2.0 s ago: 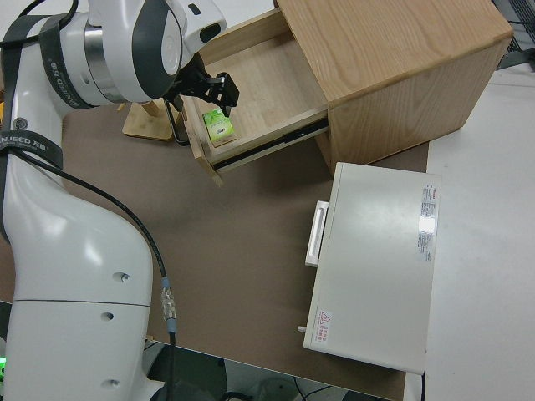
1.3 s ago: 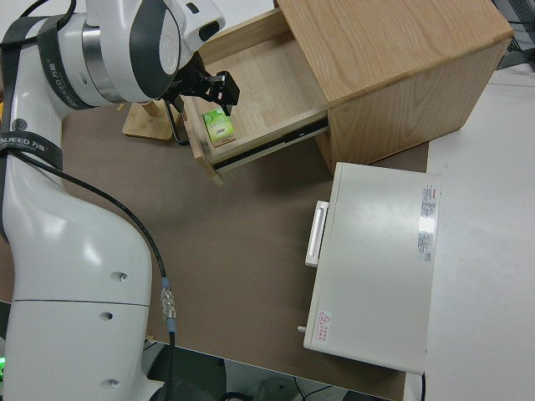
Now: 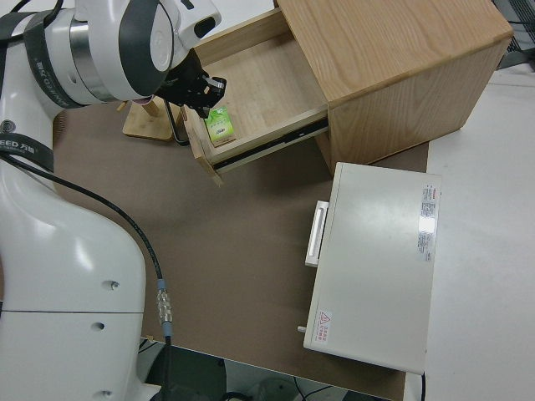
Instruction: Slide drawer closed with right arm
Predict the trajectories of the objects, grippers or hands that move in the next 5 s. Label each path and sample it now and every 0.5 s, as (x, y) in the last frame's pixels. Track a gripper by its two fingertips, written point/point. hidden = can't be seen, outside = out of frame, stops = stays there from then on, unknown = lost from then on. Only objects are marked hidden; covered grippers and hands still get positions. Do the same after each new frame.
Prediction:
wooden drawer with black handle: (244, 94) (244, 94) (244, 94) (244, 94) (244, 94) (246, 94) (248, 93) (254, 90) (276, 81) (297, 73) (317, 64)
small green packet: (219, 126) (219, 126) (219, 126) (219, 126) (219, 126) (220, 125) (223, 124) (230, 121) (254, 111) hidden hidden
black robot gripper: (216, 100)/(204, 118) (182, 107)/(177, 116) (140, 117)/(136, 124) (124, 127)/(120, 134) (139, 137)/(135, 143) (157, 139)/(152, 145) (175, 138)/(171, 143) (195, 134)/(191, 139) (221, 124)/(216, 129) (243, 115)/(239, 120) (264, 106)/(260, 111)

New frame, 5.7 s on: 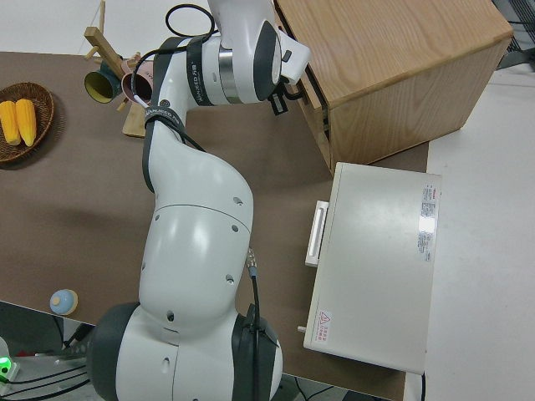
black robot gripper: (293, 94)/(288, 99) (296, 94)/(292, 99) (300, 93)/(296, 98) (259, 99)/(254, 105) (218, 105)/(211, 112) (201, 110)/(195, 117) (187, 114)/(183, 121) (201, 117)/(178, 118) (214, 120)/(173, 115) (214, 122)/(169, 113) (219, 123)/(172, 115)

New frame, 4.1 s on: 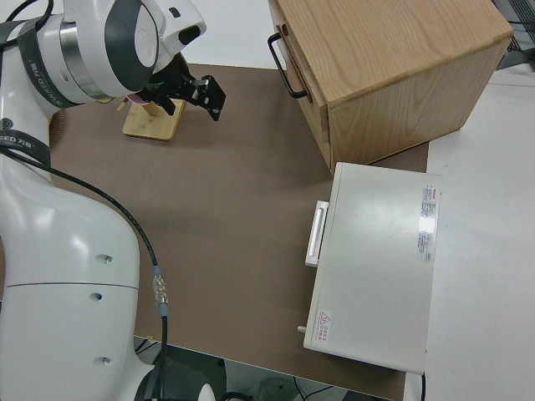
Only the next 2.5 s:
black robot gripper: (216, 120)/(172, 114) (214, 122)/(169, 113) (219, 124)/(173, 116) (225, 125)/(177, 119) (235, 126)/(187, 119) (246, 127)/(198, 119)

